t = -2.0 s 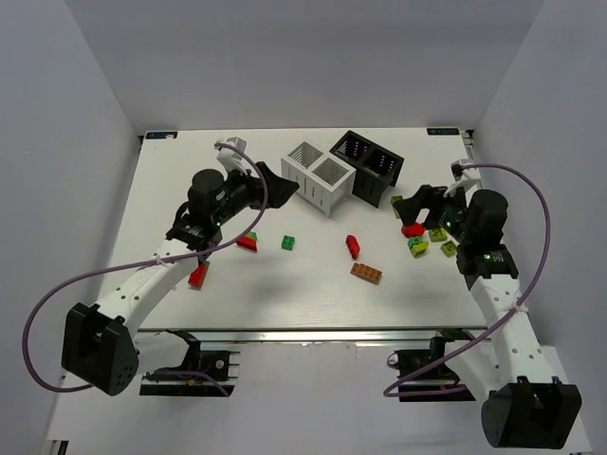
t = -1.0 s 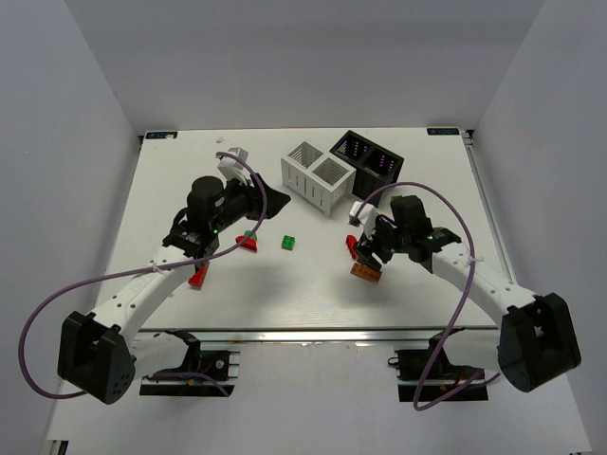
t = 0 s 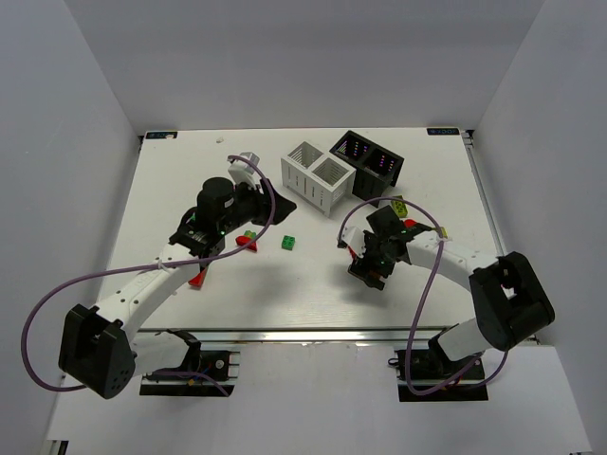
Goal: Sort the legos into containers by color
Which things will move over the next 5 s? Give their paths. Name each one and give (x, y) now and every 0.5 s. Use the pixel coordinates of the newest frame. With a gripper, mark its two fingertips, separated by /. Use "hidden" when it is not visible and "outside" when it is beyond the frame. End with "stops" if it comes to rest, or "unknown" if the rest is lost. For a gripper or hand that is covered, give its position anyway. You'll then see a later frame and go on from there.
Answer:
orange lego brick: (359, 270) (352, 260) (343, 242) (340, 242) (340, 240) (340, 240) (339, 241) (337, 243) (335, 242) (321, 225) (321, 163)
orange lego brick: (373, 275) (364, 265) (354, 246) (350, 247) (351, 245) (351, 245) (349, 246) (348, 248) (347, 249) (349, 240) (361, 224)
robot's left gripper: (282, 203)/(296, 205) (285, 205)/(299, 207) (294, 204)/(306, 208) (320, 225)/(330, 228) (329, 240)/(338, 243) (335, 247)/(339, 248) (335, 248)/(339, 249) (332, 244)/(337, 246) (332, 244)/(336, 246) (331, 243)/(333, 244) (310, 220)/(313, 220)
robot's right gripper: (368, 285)/(377, 261) (370, 283)/(375, 268) (362, 268)/(365, 258) (353, 253)/(357, 242) (350, 252)/(354, 241) (349, 253)/(353, 242) (349, 254)/(353, 242) (348, 254)/(351, 243) (347, 257)/(350, 245) (347, 258)/(349, 246) (356, 244)/(361, 232)

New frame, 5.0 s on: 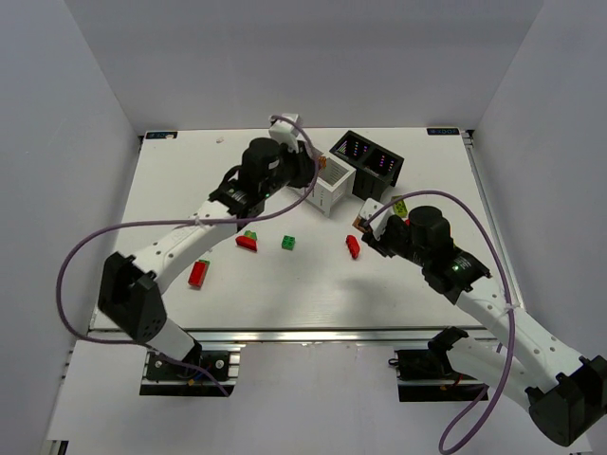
orange lego brick: (361, 224) (361, 224) (361, 224) (354, 217) (322, 166) (327, 151) (329, 155) hidden hidden hidden hidden
robot's left gripper: (315, 165)/(319, 166) (323, 174)/(327, 174) (319, 166)/(333, 169) (295, 186)/(302, 188) (274, 197)/(287, 201) (267, 192)/(281, 196) (267, 192)/(281, 196) (267, 192)/(281, 196) (267, 193)/(284, 198) (269, 201)/(291, 207) (267, 214)/(290, 217)
robot's right gripper: (364, 233)/(370, 223) (365, 233)/(372, 223) (365, 233)/(372, 222) (361, 228)/(368, 218) (320, 173)/(328, 165) (331, 163)/(339, 157) (327, 167)/(335, 162) (323, 171)/(336, 164) (334, 186)/(348, 169) (352, 253)/(363, 235) (357, 251)/(368, 233)

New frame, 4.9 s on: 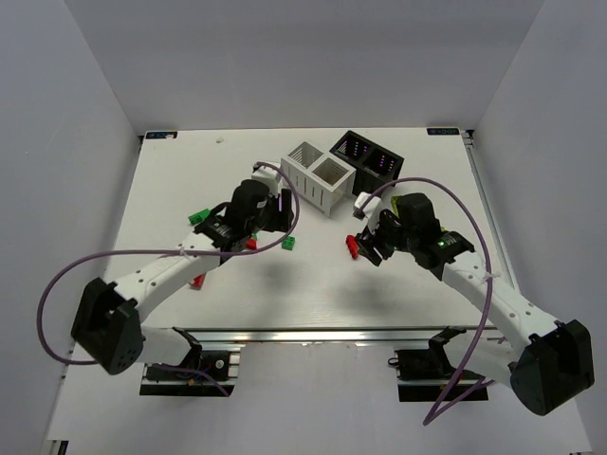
red lego brick: (247, 244) (247, 244) (247, 244) (247, 244) (249, 244) (251, 246) (268, 235) (302, 203) (305, 210) (307, 205) (310, 206)
robot's left gripper: (270, 210)/(292, 214) (254, 222)/(280, 225) (240, 230)/(264, 235) (241, 232)/(264, 237) (243, 235)/(262, 239) (248, 237)/(260, 240) (268, 226)/(279, 227) (298, 191)/(307, 190) (302, 201)/(310, 199) (306, 195)/(312, 193) (310, 197)/(316, 195)
robot's right gripper: (356, 250)/(367, 233) (358, 248)/(369, 230) (357, 250)/(368, 231) (356, 250)/(367, 231) (356, 250)/(367, 231) (357, 250)/(368, 232) (349, 258)/(359, 238) (326, 228)/(344, 205) (322, 218)/(343, 206) (299, 234)/(320, 220) (295, 219)/(317, 207)

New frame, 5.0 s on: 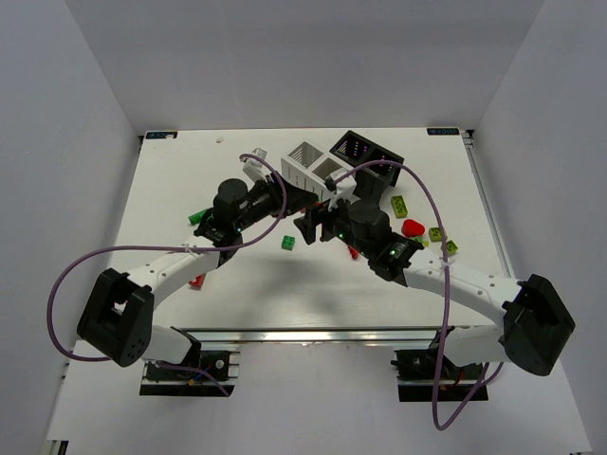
red lego brick: (310, 206) (310, 206) (310, 206) (311, 209) (314, 212) (338, 198) (348, 195) (353, 188) (358, 179) (357, 159) (350, 150)
robot's left gripper: (310, 197)/(316, 195) (310, 197)/(316, 195) (309, 196)/(315, 195) (305, 195)/(312, 194) (291, 189)/(298, 187) (290, 157)/(299, 155) (302, 154)/(311, 152) (295, 152)/(312, 148) (286, 164)/(305, 162) (267, 173)/(289, 175) (256, 168)/(280, 170)
robot's right gripper: (295, 219)/(317, 207) (301, 207)/(317, 199) (304, 206)/(316, 200) (303, 206)/(315, 200) (307, 212)/(316, 206) (335, 198)/(344, 190) (343, 196)/(352, 188) (348, 193)/(357, 186) (356, 186)/(367, 180) (351, 137)/(362, 131) (345, 144)/(354, 139)

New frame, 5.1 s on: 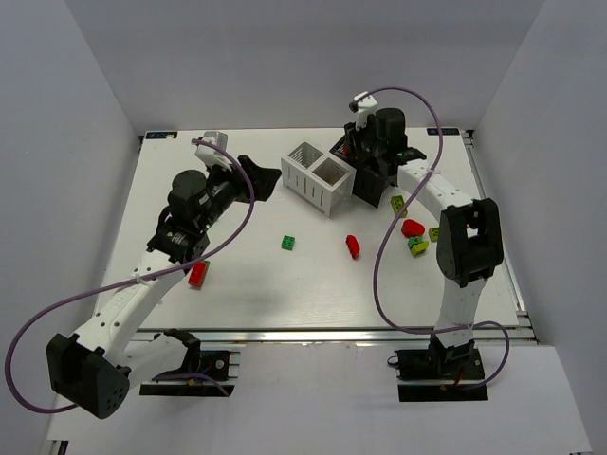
robot's left gripper: (256, 168)/(280, 170) (255, 168)/(279, 170) (254, 168)/(279, 170) (262, 169)/(262, 169) (236, 178)/(259, 173) (216, 193)/(243, 183) (206, 213)/(233, 204) (196, 214)/(222, 204) (196, 219)/(221, 209) (198, 221)/(219, 212) (206, 219)/(221, 213)
robot's right gripper: (346, 144)/(355, 139) (348, 137)/(358, 133) (344, 147)/(362, 138) (346, 166)/(346, 166) (348, 236)/(352, 224) (345, 239)/(351, 223) stops

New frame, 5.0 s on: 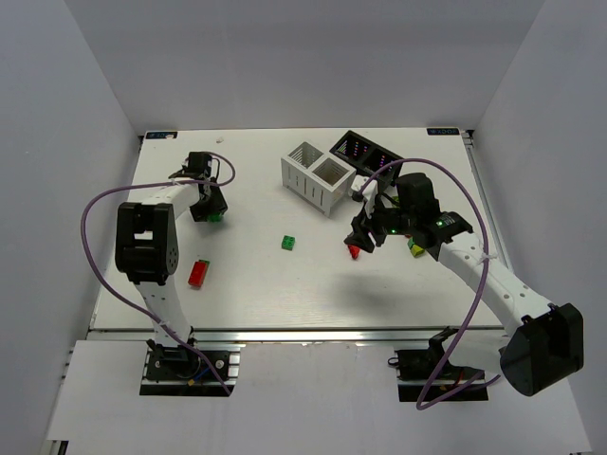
long green lego piece: (210, 216) (225, 213) (246, 215) (282, 216) (312, 233) (320, 245) (325, 251) (326, 253) stops
robot's left gripper: (206, 219)/(221, 213) (223, 215)/(237, 211) (240, 215)/(254, 213) (284, 209)/(296, 214) (310, 237)/(318, 250) (320, 247)/(325, 263) (324, 251)/(328, 267) stops
robot's right gripper: (344, 240)/(351, 225) (344, 240)/(351, 225) (343, 241)/(350, 226) (337, 236)/(347, 225) (338, 227)/(354, 217) (332, 237)/(343, 229) (327, 242)/(336, 233) (322, 245)/(331, 237) (323, 242)/(329, 237) stops

